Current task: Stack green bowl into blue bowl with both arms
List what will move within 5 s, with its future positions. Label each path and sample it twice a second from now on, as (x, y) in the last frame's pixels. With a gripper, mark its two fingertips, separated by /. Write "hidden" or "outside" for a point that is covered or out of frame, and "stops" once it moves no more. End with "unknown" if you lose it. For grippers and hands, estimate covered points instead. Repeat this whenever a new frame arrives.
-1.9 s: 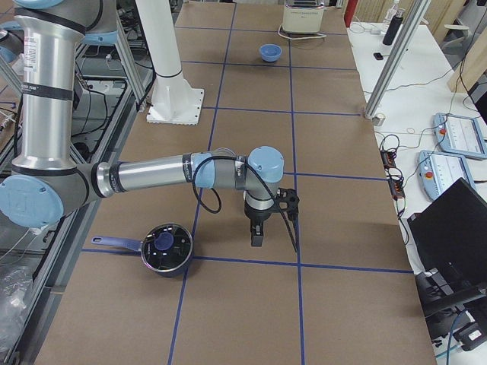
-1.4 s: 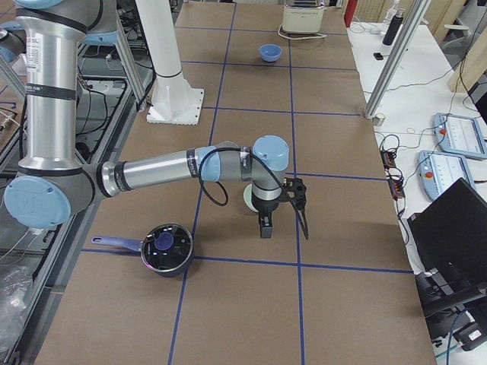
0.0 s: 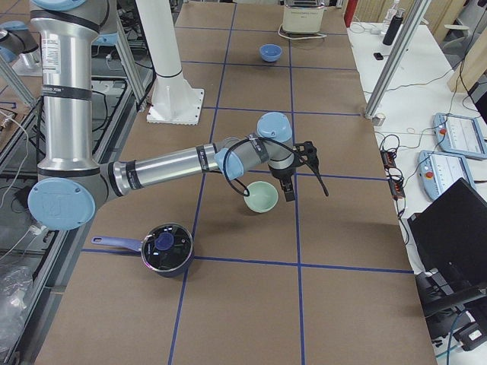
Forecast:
blue bowl: (270, 52) (270, 52) (270, 52) (270, 52) (271, 52) (274, 54) (276, 64) (270, 80) (264, 97) (261, 104) (260, 105)
robot's left gripper: outside/(282, 6) (274, 25)/(273, 31) (271, 35)/(270, 41) (273, 43)/(272, 47) (272, 47)/(272, 47) (275, 44)/(275, 44) (274, 60)/(274, 61) (264, 84)/(264, 84) (261, 94)/(261, 95) stops

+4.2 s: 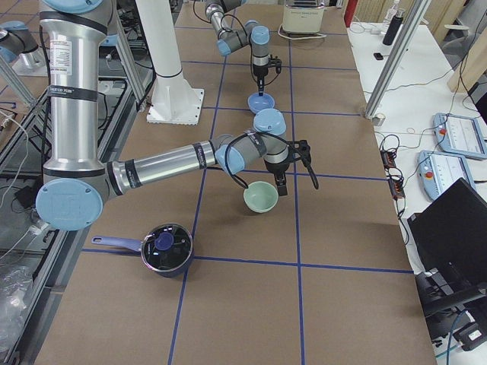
robot's left gripper: (260, 95)/(260, 95) (260, 96)/(260, 96) (261, 87)/(261, 94) (269, 53)/(268, 62) (286, 9)/(281, 17) outside outside stops
robot's right gripper: (280, 173)/(283, 194) (280, 173)/(283, 194) (280, 173)/(283, 194) (277, 175)/(281, 196) (267, 183)/(270, 205) (260, 185)/(264, 207) (257, 191)/(260, 211) (261, 198)/(265, 217) (259, 202)/(262, 214) (260, 206)/(262, 215) (262, 209)/(263, 213)

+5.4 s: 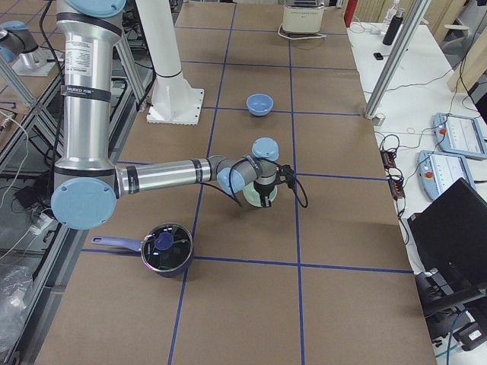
green bowl: (260, 192) (274, 152) (271, 115) (266, 91) (261, 96) (261, 98) (260, 99) stops
robot's right gripper: (263, 204)/(263, 204) (274, 164)/(275, 165) (276, 112)/(276, 113) (262, 98)/(262, 98) (258, 103)/(258, 104) (257, 106)/(257, 107) (257, 107)/(257, 108) (257, 107)/(256, 108) (257, 108)/(256, 108) (257, 108)/(256, 109) (257, 107)/(255, 114)

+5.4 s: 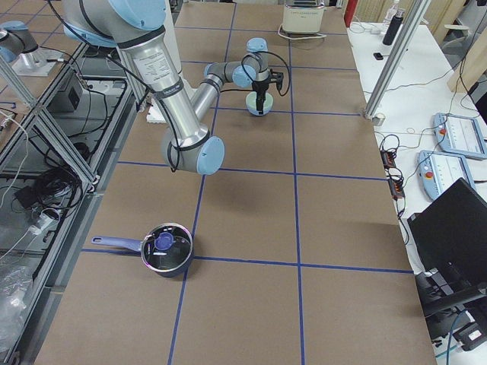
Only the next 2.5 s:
robot's right gripper: (263, 101)/(261, 114) (288, 116)/(289, 131) (291, 169)/(297, 188) (264, 223)/(270, 247) (248, 239)/(250, 266) (247, 241)/(249, 267)

